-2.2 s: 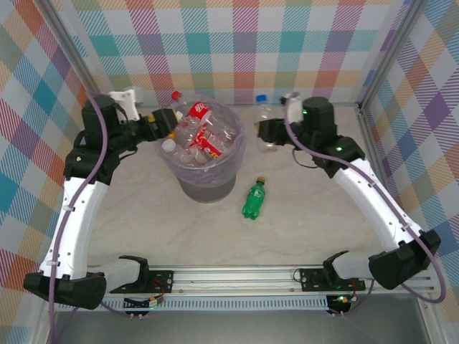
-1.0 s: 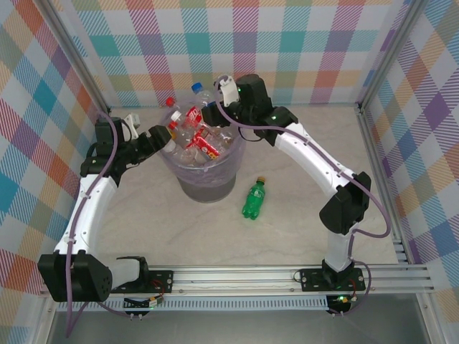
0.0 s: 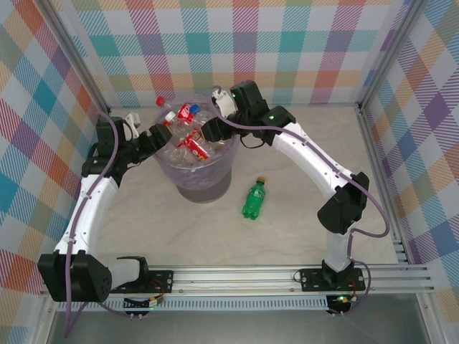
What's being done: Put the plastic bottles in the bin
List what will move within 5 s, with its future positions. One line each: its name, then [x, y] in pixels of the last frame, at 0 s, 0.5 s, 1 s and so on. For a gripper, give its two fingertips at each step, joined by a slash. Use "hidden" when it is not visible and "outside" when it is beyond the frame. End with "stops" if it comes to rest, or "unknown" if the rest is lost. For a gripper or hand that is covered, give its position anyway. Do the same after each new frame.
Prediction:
robot's left gripper: [156, 144]/[170, 133] [156, 144]/[170, 133] [142, 133]/[161, 123] [150, 146]/[167, 136] [156, 148]/[172, 137] [157, 148]/[174, 137] [153, 145]/[173, 135] [143, 138]/[167, 130] [142, 131]/[166, 124] [143, 144]/[166, 136] [147, 152]/[167, 144]
robot's right gripper: [203, 133]/[213, 128] [200, 138]/[217, 128] [206, 135]/[225, 125] [210, 135]/[222, 128] [209, 137]/[221, 131] [210, 137]/[220, 132] [207, 137]/[221, 129] [211, 135]/[229, 125] [274, 183]/[294, 187] [248, 194]/[268, 200] [247, 193]/[260, 197]

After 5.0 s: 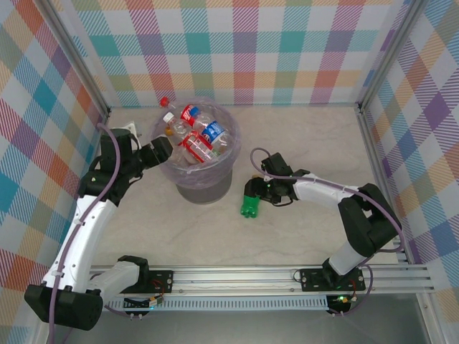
clear bottle with blue label: [212, 130] [215, 130] [218, 130] [222, 129] [228, 128] [233, 128] [237, 129] stops
green bottle: [252, 198] [264, 203] [277, 208] [284, 211] [286, 189] [284, 129] [266, 106] [256, 112] [253, 115] [256, 120] [258, 124]
grey bin with purple liner: [199, 150] [203, 150] [206, 149] [210, 148] [216, 146] [221, 145] [225, 145] stops
red-capped cola bottle: [194, 118] [198, 116] [202, 115] [208, 114] [216, 112] [222, 111] [227, 112] [232, 111] [231, 112] stops
white-capped bottle with red label: [192, 141] [195, 140] [198, 139] [202, 137] [208, 136] [212, 135] [216, 135] stops
robot's left gripper: [147, 152]/[167, 144] [154, 150]/[172, 142] [160, 148]/[177, 141] [172, 141]/[188, 137] [179, 137]/[194, 134] [184, 135]/[198, 133] [187, 133]/[202, 131] [192, 134]/[207, 132] [189, 133]/[206, 131] [176, 126]/[195, 123] [169, 125]/[190, 121]
robot's right gripper: [247, 193]/[260, 197] [252, 193]/[265, 196] [274, 198]/[288, 201] [277, 208]/[294, 212] [278, 200]/[291, 202] [285, 120]/[298, 119] [257, 107]/[268, 106] [254, 108]/[265, 106] [244, 111]/[256, 109] [243, 115]/[262, 111] [247, 113]/[263, 110]

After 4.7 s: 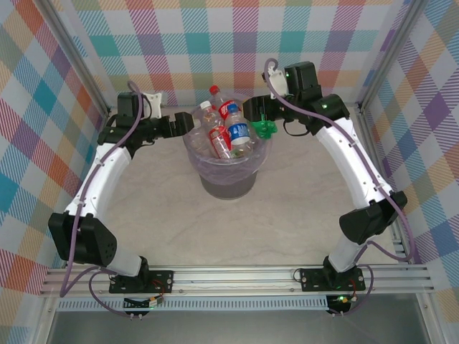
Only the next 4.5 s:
robot's left gripper: [172, 125]/[193, 122] [169, 128]/[189, 123] [172, 135]/[191, 129] [172, 134]/[191, 128] [172, 138]/[191, 131] [134, 140]/[158, 129] [131, 175]/[155, 164] [138, 161]/[164, 156] [140, 172]/[164, 168] [141, 170]/[165, 166]
robot's right gripper: [244, 110]/[263, 106] [247, 115]/[261, 112] [243, 116]/[259, 115] [263, 120]/[277, 118] [256, 125]/[266, 124] [299, 127]/[322, 129] [312, 184]/[338, 189] [311, 171]/[335, 175] [308, 166]/[332, 168] [307, 165]/[331, 167]

